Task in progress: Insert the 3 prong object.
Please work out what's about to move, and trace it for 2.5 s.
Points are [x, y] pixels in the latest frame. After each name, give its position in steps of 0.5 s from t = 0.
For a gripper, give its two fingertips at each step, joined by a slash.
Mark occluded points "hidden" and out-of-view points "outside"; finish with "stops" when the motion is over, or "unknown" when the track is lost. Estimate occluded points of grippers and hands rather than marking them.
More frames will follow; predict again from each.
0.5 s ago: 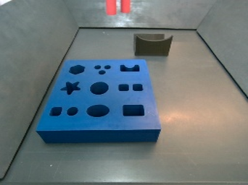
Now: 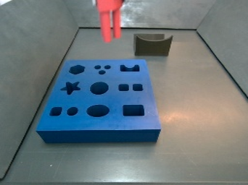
red three-prong peg: [110, 14] [103, 29] [103, 42] [99, 48] [102, 54] [104, 63]
robot gripper: [95, 4]/[123, 0] [91, 27]/[116, 24] [93, 41]/[115, 36] [90, 48]/[111, 42] [93, 55]/[114, 49] [96, 64]/[117, 59]

